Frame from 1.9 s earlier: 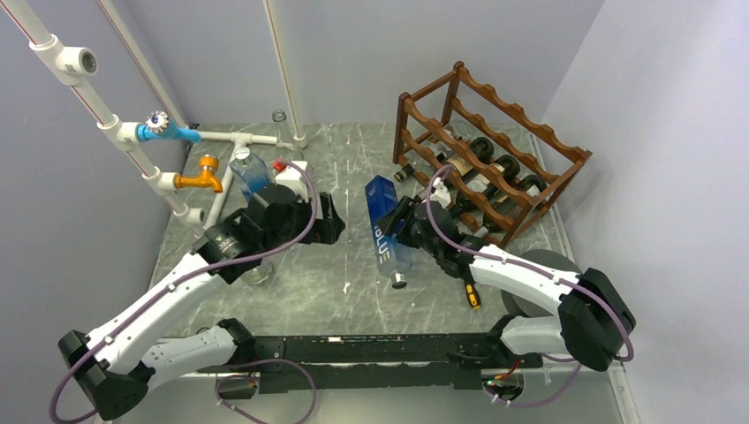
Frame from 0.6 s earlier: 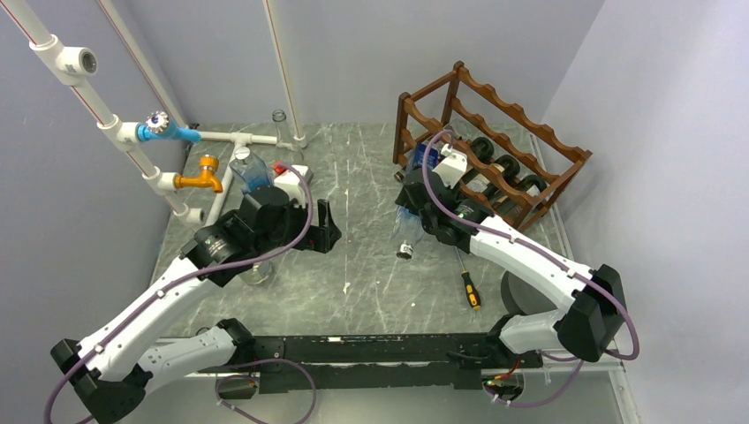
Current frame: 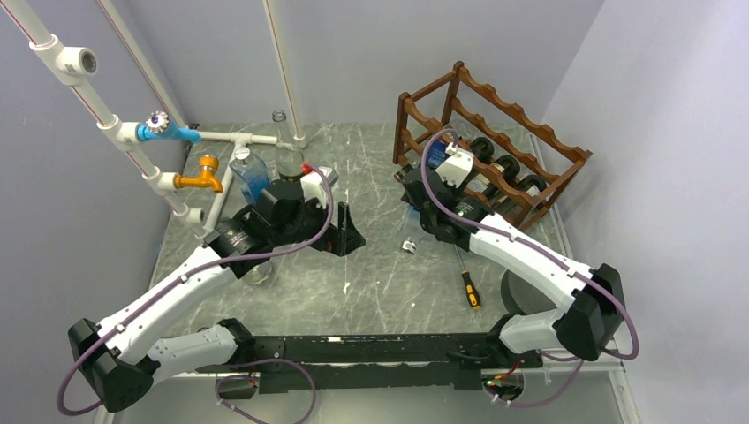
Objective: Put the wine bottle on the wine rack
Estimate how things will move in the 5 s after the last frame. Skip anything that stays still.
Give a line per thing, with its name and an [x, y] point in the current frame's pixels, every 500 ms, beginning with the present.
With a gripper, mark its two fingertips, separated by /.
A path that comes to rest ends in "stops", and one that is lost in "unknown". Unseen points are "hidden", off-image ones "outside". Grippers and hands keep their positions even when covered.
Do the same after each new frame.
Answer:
blue square glass bottle: [426, 191] [432, 186] [434, 177] [435, 170] [437, 167] [438, 166] [438, 165] [441, 160] [444, 154] [448, 150] [453, 148]
robot's left gripper: [337, 231]/[364, 241] [351, 232]/[371, 242] [356, 231]/[375, 239] [359, 217]/[377, 223] [381, 208]/[399, 216] [390, 215]/[407, 220] [403, 213]/[412, 215] [395, 213]/[404, 216] [397, 206]/[405, 210] [404, 183]/[412, 189] [409, 182]/[418, 188]
robot's right gripper: [415, 185]/[437, 195] [424, 182]/[445, 192] [425, 170]/[444, 182] [426, 163]/[443, 177] [427, 160]/[442, 175] [427, 159]/[442, 174] [426, 160]/[442, 175] [414, 162]/[446, 172] [431, 158]/[469, 159] [470, 153]/[508, 161] [470, 157]/[507, 165]

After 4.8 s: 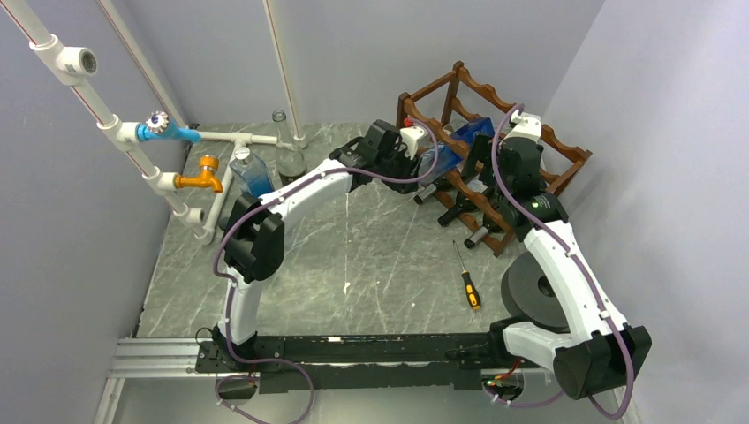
blue square glass bottle: [452, 149] [456, 145] [459, 144] [463, 142] stops
robot's left gripper: [408, 183]/[416, 189] [411, 180]/[419, 186] [413, 177]/[421, 184] [422, 173]/[430, 179] [428, 171]/[436, 175] [402, 185]/[424, 193] [390, 165]/[413, 177] [329, 147]/[359, 171] [295, 159]/[330, 185] [267, 155]/[308, 175] [245, 154]/[288, 172]
robot's right gripper: [471, 157]/[508, 165] [466, 160]/[501, 167] [465, 160]/[501, 167] [465, 160]/[501, 167] [465, 160]/[500, 168] [464, 160]/[500, 167] [462, 158]/[497, 162] [459, 147]/[495, 148] [441, 124]/[479, 121] [355, 145]/[389, 134] [306, 165]/[337, 152]

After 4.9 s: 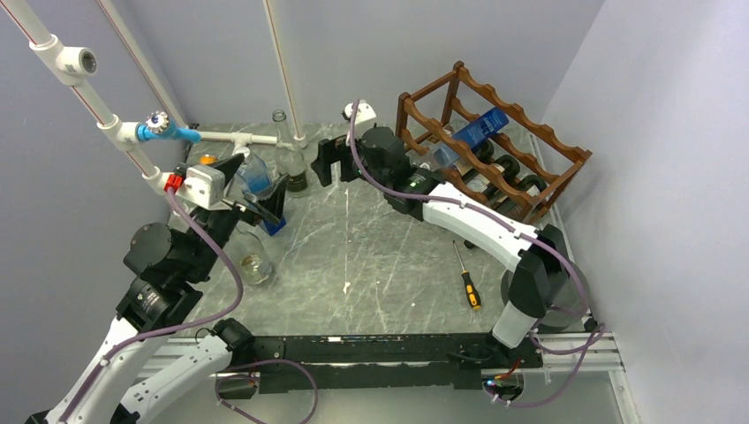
blue square glass bottle: [258, 190] [258, 190] [258, 190] [259, 190] [271, 194] [292, 200] [325, 220] [349, 237] [344, 268] [345, 266] [347, 263]
robot's left gripper: [245, 154]/[288, 172] [225, 158]/[271, 172] [220, 158]/[265, 168] [206, 160]/[252, 163] [206, 160]/[252, 163] [209, 159]/[255, 162] [222, 160]/[266, 162] stops
robot's right gripper: [312, 165]/[343, 152] [266, 186]/[295, 170] [247, 197]/[275, 182] [243, 196]/[268, 182] [251, 195]/[270, 183] [283, 205]/[300, 190] [326, 237]/[331, 214] [342, 246]/[341, 223] [344, 272]/[337, 252] [350, 279]/[342, 248] [352, 265]/[365, 232]

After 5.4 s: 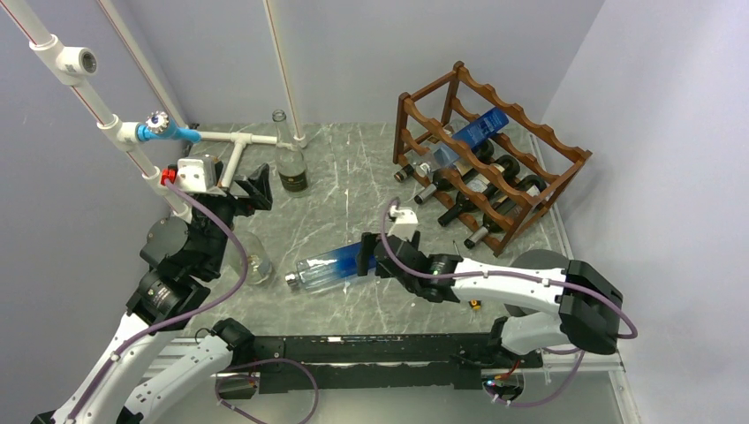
blue square glass bottle: [348, 262] [346, 261] [345, 259] [344, 258] [344, 258] [343, 259] [350, 262] [364, 265] [375, 247] [386, 230] [396, 214]
robot's left gripper: [223, 162]/[267, 163] [224, 161]/[268, 162] [225, 161]/[269, 162] [225, 161]/[268, 163] [227, 161]/[270, 163] [226, 161]/[270, 163] [230, 160]/[274, 162] [232, 160]/[276, 162] [246, 159]/[289, 164] [269, 160]/[308, 168] [299, 168]/[334, 179]
robot's right gripper: [358, 256]/[391, 254] [375, 236]/[402, 250] [357, 198]/[388, 204] [345, 236]/[378, 242] [339, 242]/[370, 250] [342, 244]/[362, 250] [342, 243]/[362, 249] [360, 245]/[381, 252] [368, 228]/[388, 235] [367, 220]/[387, 227] [384, 196]/[404, 204]

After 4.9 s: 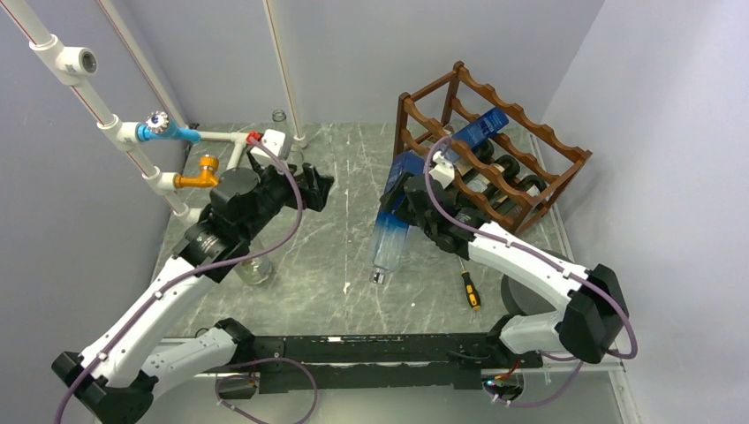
blue square glass bottle: [396, 214] [402, 210] [407, 209] [410, 211] [411, 213] [413, 220] [416, 227] [420, 233] [423, 240] [411, 247] [399, 257]
robot's left gripper: [297, 167]/[332, 178] [343, 193]/[369, 201] [379, 230]/[398, 238] [385, 231]/[407, 241] [388, 235]/[404, 243] [382, 237]/[398, 245] [393, 248]/[407, 253] [406, 243]/[419, 244] [405, 242]/[418, 241] [381, 253]/[395, 253] [373, 261]/[387, 261]
robot's right gripper: [384, 197]/[403, 205] [392, 188]/[411, 199] [395, 191]/[413, 202] [398, 191]/[416, 201] [398, 190]/[416, 199] [398, 197]/[430, 204] [412, 213]/[438, 228] [420, 205]/[447, 225] [417, 191]/[444, 213] [423, 216]/[446, 242] [406, 232]/[426, 259]

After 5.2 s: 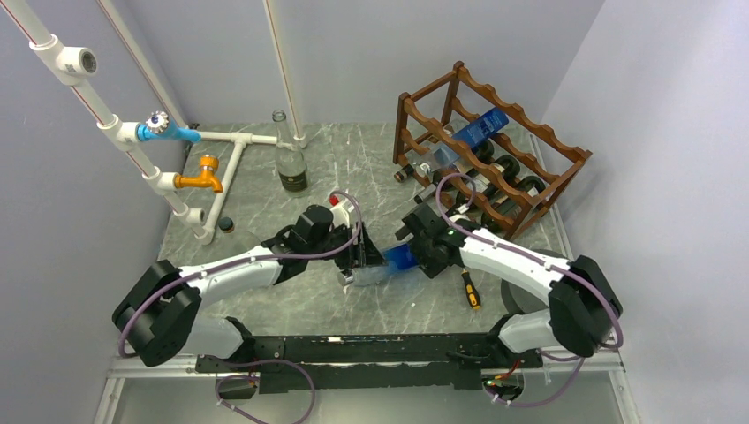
blue square glass bottle: [394, 260] [388, 260] [386, 279] [393, 283] [392, 284] [384, 276] [393, 260] [403, 245] [421, 239] [429, 229] [432, 219]
robot's left gripper: [373, 264]/[387, 262] [368, 268]/[381, 266] [352, 257]/[374, 263] [342, 259]/[366, 266] [320, 253]/[345, 260] [314, 264]/[340, 269] [324, 275]/[349, 280] [349, 281]/[366, 285] [363, 279]/[377, 283] [375, 270]/[387, 273] [385, 264]/[397, 267]
robot's right gripper: [401, 238]/[421, 264] [393, 238]/[412, 257] [397, 238]/[408, 247] [386, 232]/[410, 244] [380, 266]/[410, 274] [383, 267]/[403, 274] [390, 240]/[410, 251] [403, 223]/[422, 236] [424, 219]/[442, 234] [432, 208]/[449, 224] [434, 201]/[449, 217]

